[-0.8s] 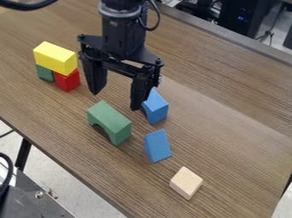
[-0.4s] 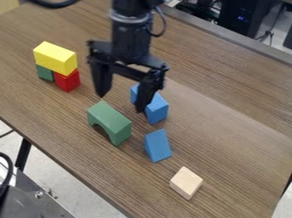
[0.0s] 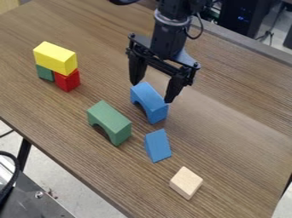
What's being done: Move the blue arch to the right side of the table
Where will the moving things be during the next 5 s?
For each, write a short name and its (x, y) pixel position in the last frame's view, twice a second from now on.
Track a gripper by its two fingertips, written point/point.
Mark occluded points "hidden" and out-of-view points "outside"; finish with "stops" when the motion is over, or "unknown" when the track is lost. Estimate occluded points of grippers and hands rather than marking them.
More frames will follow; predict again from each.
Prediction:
blue arch block: (149, 103) (149, 103) (149, 103) (149, 103) (149, 103) (149, 103) (149, 103) (149, 104) (147, 108) (157, 99) (194, 110)
black robot gripper: (134, 85)/(167, 103) (132, 89)/(168, 101) (123, 102)/(159, 99) (132, 117)/(156, 98) (144, 112)/(164, 90) (147, 107)/(169, 88) (141, 106)/(167, 91) (137, 114)/(161, 100) (135, 115)/(158, 104) (143, 104)/(169, 98) (178, 112)/(207, 115)

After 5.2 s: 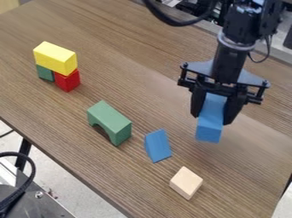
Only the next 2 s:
blue arch block: (211, 117) (203, 135) (197, 142) (194, 144) (192, 143)
black robot gripper: (195, 117)/(226, 125) (191, 132)/(217, 144) (185, 139)/(211, 153) (182, 123)/(213, 137) (181, 92)/(220, 104)

